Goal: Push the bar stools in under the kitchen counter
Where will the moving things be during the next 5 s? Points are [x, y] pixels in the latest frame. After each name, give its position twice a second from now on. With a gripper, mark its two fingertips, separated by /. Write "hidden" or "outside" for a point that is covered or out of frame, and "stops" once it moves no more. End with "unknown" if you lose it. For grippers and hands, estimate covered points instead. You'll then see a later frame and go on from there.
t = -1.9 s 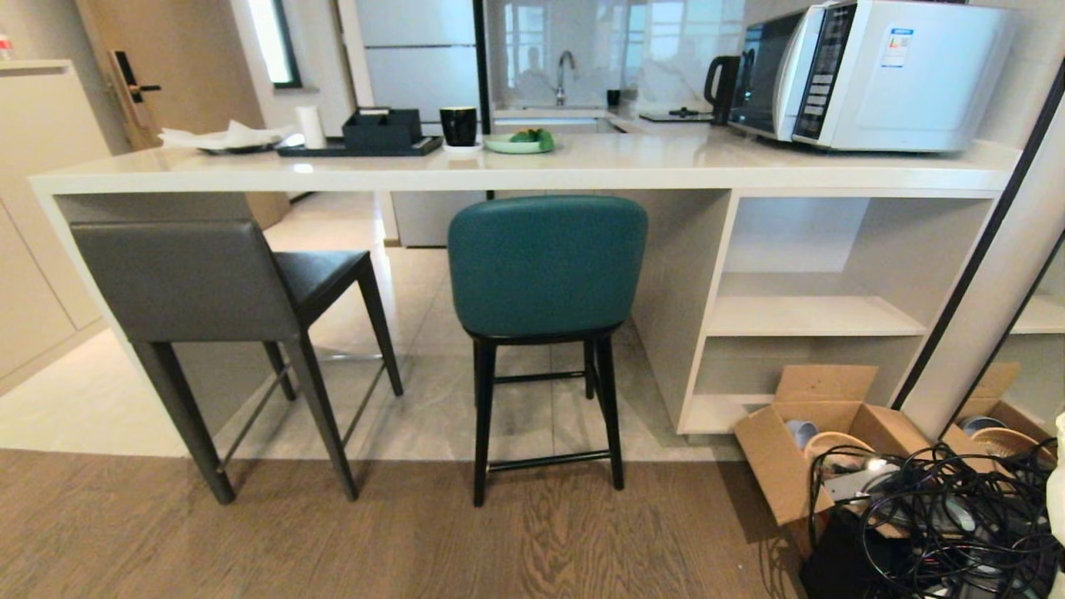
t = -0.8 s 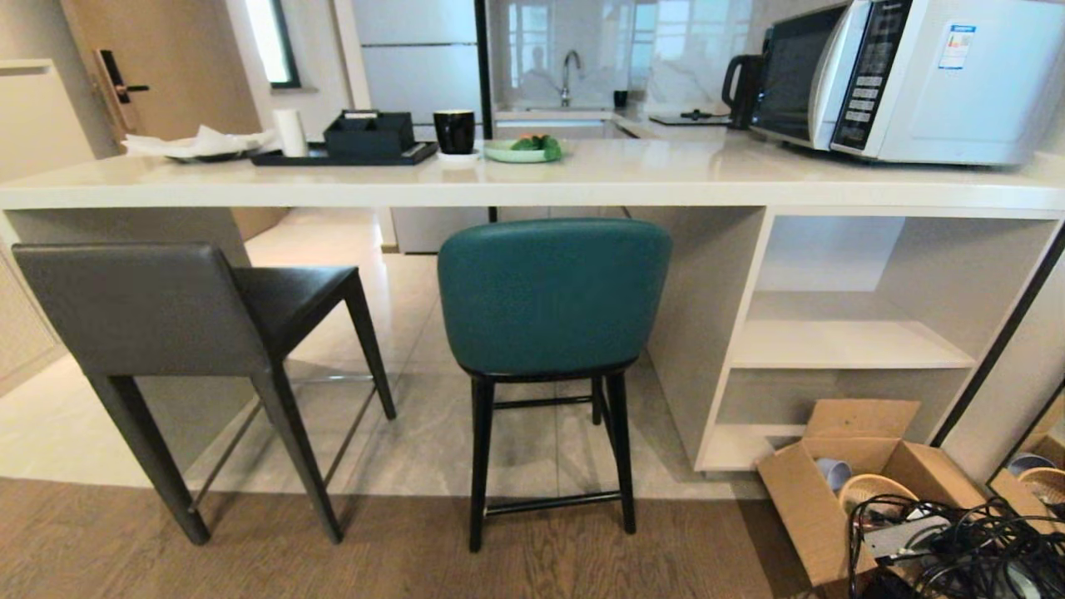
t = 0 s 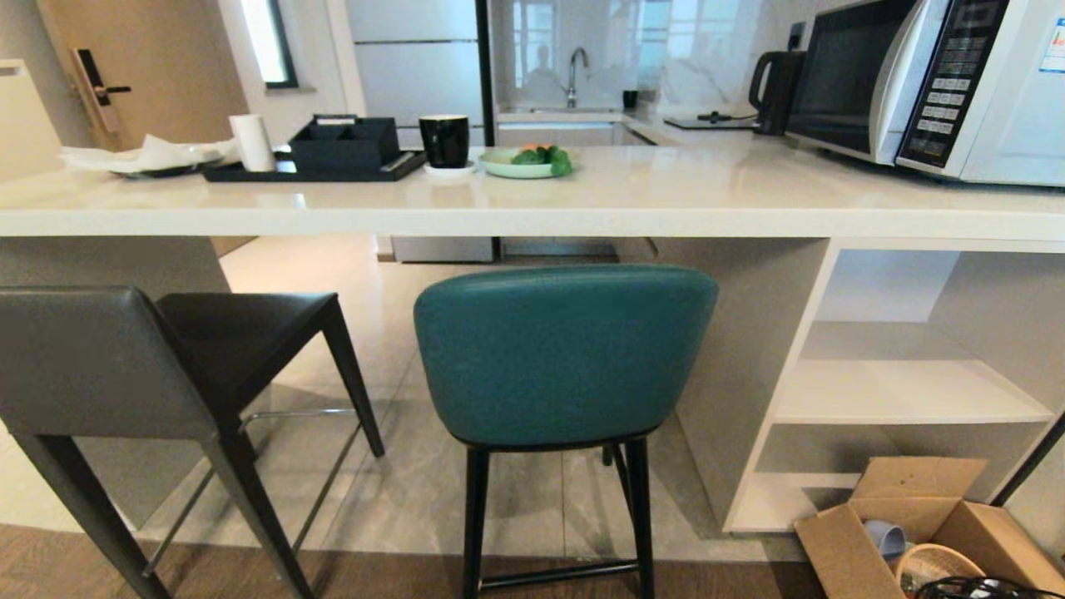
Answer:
teal bar stool: [561, 409] [567, 451] [571, 471] stops
robot's left gripper: outside outside outside outside outside [35, 522]/[39, 522] [200, 386]/[203, 386] [296, 344]/[299, 344] [333, 353]/[335, 353] [359, 312]/[362, 311] [405, 316]/[408, 316]
robot's right gripper: outside outside outside outside outside [1046, 498]/[1048, 497] [869, 393]/[870, 392] [785, 356]/[786, 356] [758, 343]/[759, 342] [741, 320]/[742, 320] [721, 298]/[722, 298]

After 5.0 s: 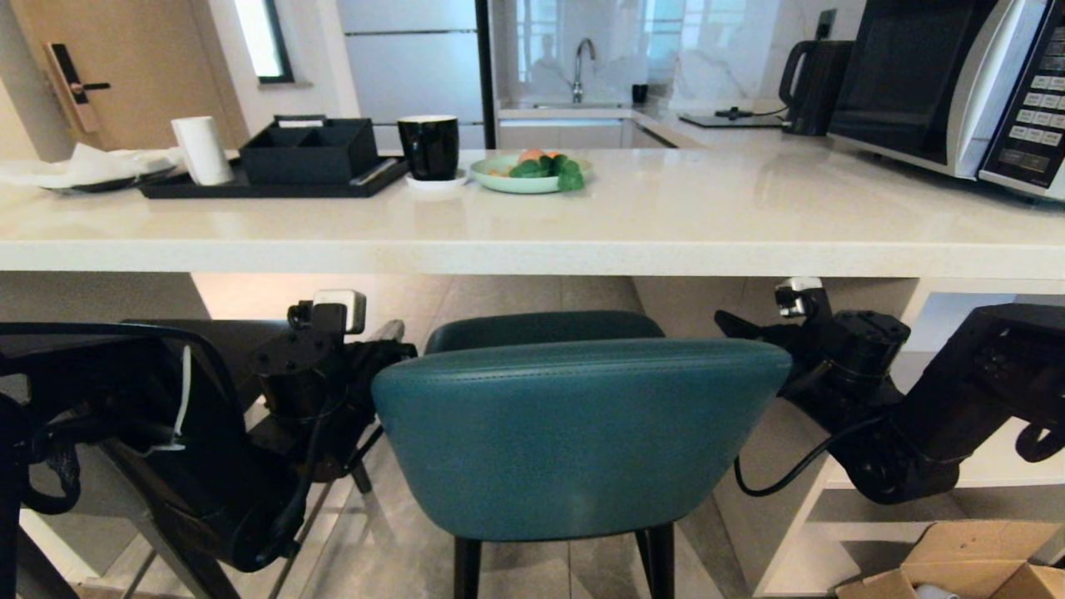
teal bar stool: [571, 471] [571, 472] [571, 472] [562, 480] [562, 484] [562, 482] [562, 472] [559, 462] [554, 467] [550, 476] [552, 488]
robot's left gripper: [405, 316]/[408, 316] [412, 339]/[414, 339] [404, 344]/[407, 344] [402, 344]/[404, 344] [402, 344]/[404, 344] [402, 344]/[405, 345] [404, 348]/[406, 348] [405, 343]/[407, 343] [412, 331]/[414, 331] [410, 334]/[412, 334] [402, 360]/[405, 361]
robot's right gripper: [721, 298]/[722, 298] [708, 306]/[710, 306] [714, 320]/[715, 320] [704, 332]/[705, 332] [703, 339]/[705, 339] [701, 343]/[702, 343] [700, 347]/[701, 346] [699, 345]/[701, 344] [690, 319]/[692, 319] [686, 335]/[687, 335] [688, 335]/[689, 335]

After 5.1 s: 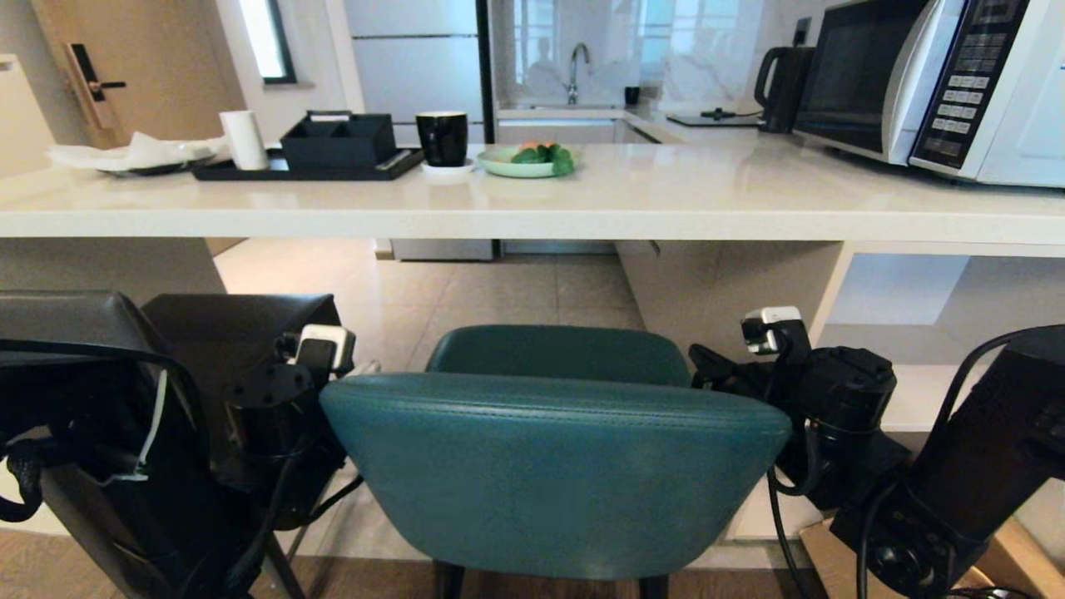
teal bar stool: [554, 491] [564, 498] [567, 504] [561, 502] [561, 500] [560, 502] [553, 510] [548, 512] [549, 511] [554, 508] [552, 502]
robot's left gripper: [405, 362]/[407, 363] [412, 358]/[415, 358] [413, 365]/[415, 365] [410, 370]/[412, 370] [413, 366]/[415, 367] [417, 366]/[419, 366] [410, 383]/[412, 384] [406, 389]/[408, 389] [409, 385]/[411, 386] [413, 383]/[416, 384] [410, 364]/[412, 365]
robot's right gripper: [686, 336]/[687, 336] [692, 348]/[694, 348] [694, 348]/[695, 348] [683, 344]/[684, 343] [681, 348]/[683, 347] [674, 354]/[675, 353] [669, 356]/[670, 356] [669, 354]/[670, 354] [669, 354]/[670, 353] [675, 352]/[677, 351] [689, 320]/[690, 320]

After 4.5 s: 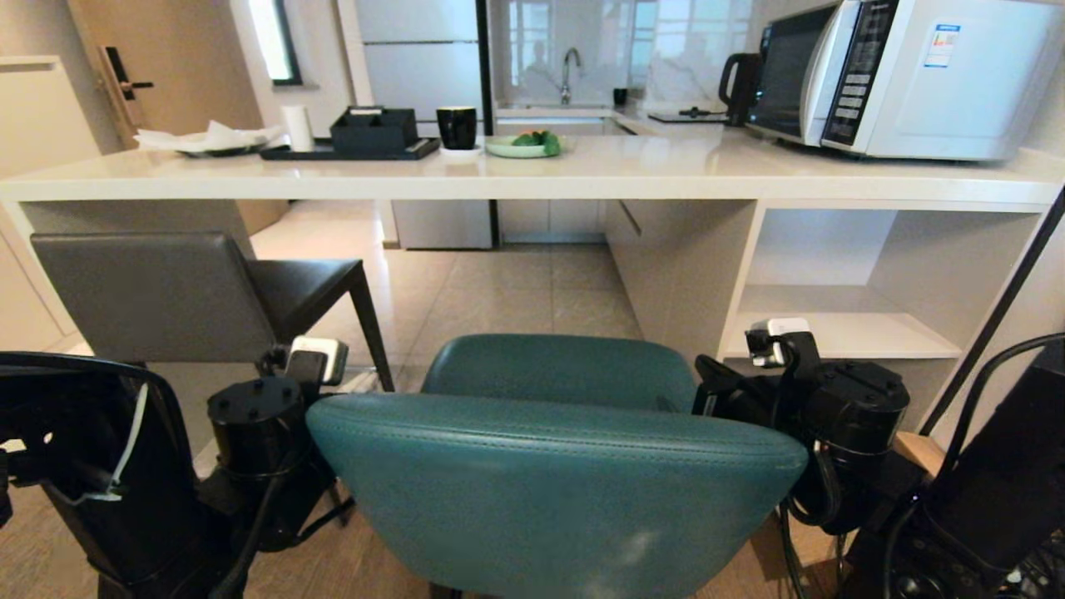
teal bar stool: [554, 507] [552, 502] [549, 497] [548, 492] [548, 492] [548, 493] [548, 494] [548, 494] [548, 494] [548, 494] [546, 484]
robot's left gripper: [414, 382]/[416, 382] [407, 363]/[410, 363] [381, 363]/[384, 363] [357, 344]/[360, 344] [292, 323]/[294, 323] [213, 302]/[216, 302] outside outside outside outside outside
robot's right gripper: [676, 351]/[677, 351] [689, 317]/[690, 317] [695, 311]/[696, 310] [703, 307]/[705, 307] [766, 287]/[767, 287] [876, 271]/[878, 271] outside outside outside outside outside

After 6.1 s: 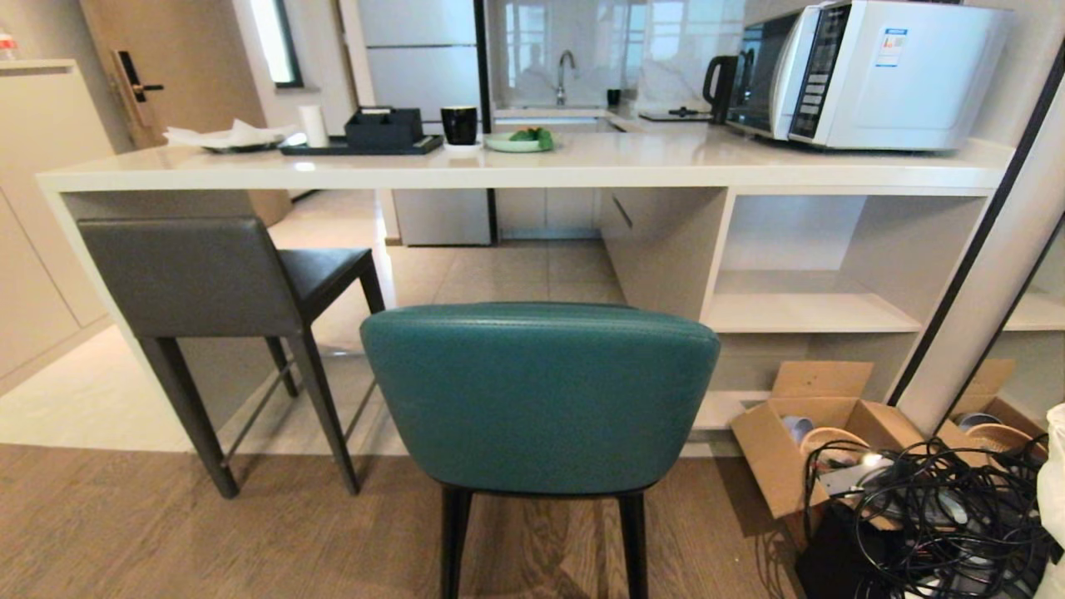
teal bar stool: [541, 453] [587, 453] [654, 451] [730, 448] [791, 446] [840, 443] [884, 440] [922, 437] [941, 434] [969, 459] [1009, 505]

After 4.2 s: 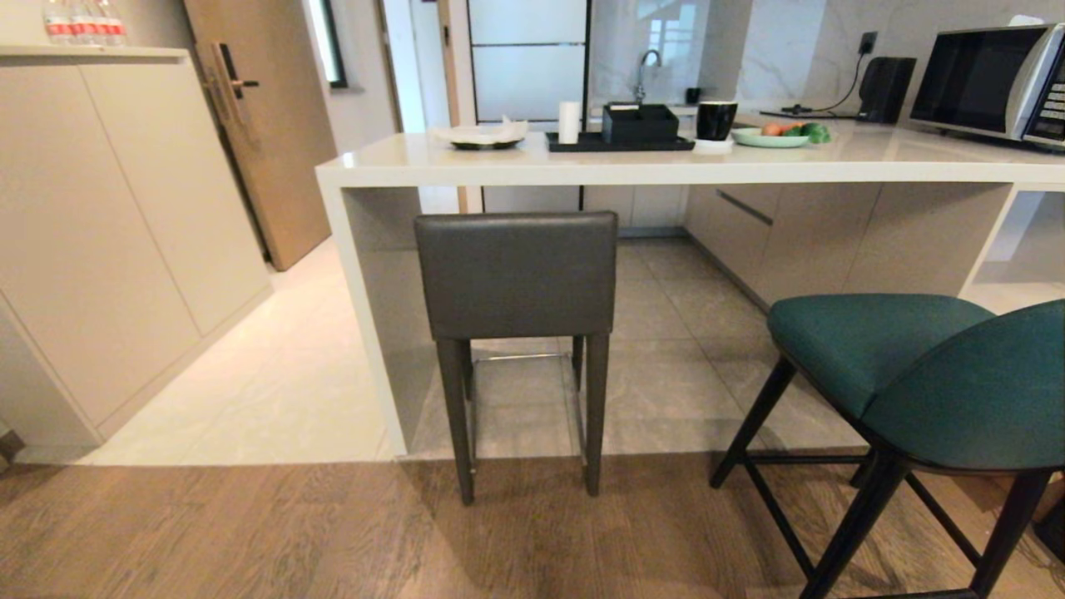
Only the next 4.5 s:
teal bar stool: [938, 434] [988, 476] [1023, 524] [1045, 555] [1060, 582] [1061, 587] stops

